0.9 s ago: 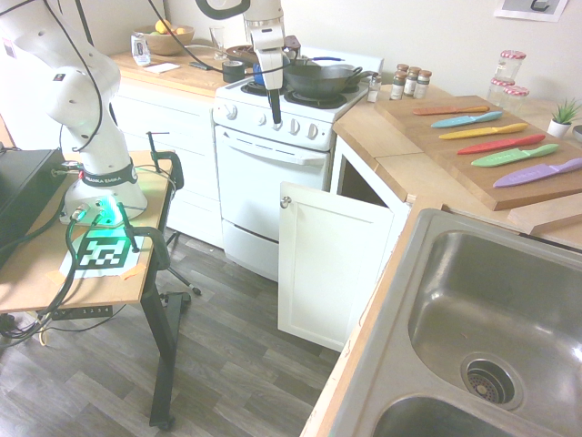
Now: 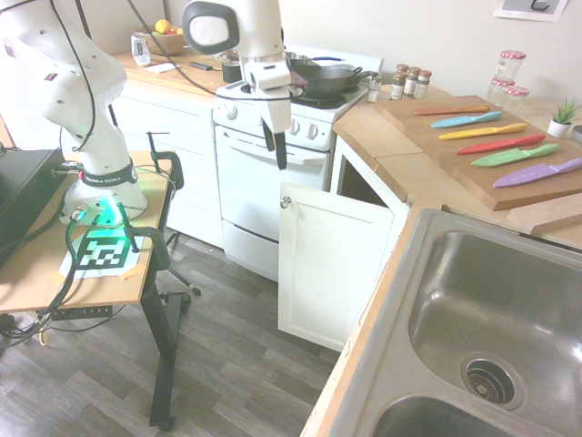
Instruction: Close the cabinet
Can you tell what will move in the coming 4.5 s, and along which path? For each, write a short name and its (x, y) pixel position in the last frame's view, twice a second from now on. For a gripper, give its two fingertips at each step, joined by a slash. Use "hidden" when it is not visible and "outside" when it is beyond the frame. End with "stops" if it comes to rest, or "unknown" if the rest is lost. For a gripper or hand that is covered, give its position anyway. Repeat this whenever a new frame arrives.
white cabinet door: (329, 269) (329, 269) (329, 269) (329, 269) (329, 269) (329, 269) (329, 269) (330, 268) (335, 263) (343, 258)
gripper: (282, 160)/(274, 146) (285, 192)/(276, 175) (291, 219)/(284, 198) (298, 227)/(291, 207) (300, 226)/(292, 206) (303, 224)/(300, 213) (305, 220)/(304, 217) (310, 210)/(310, 210) (317, 200)/(317, 200) (338, 175)/(338, 175)

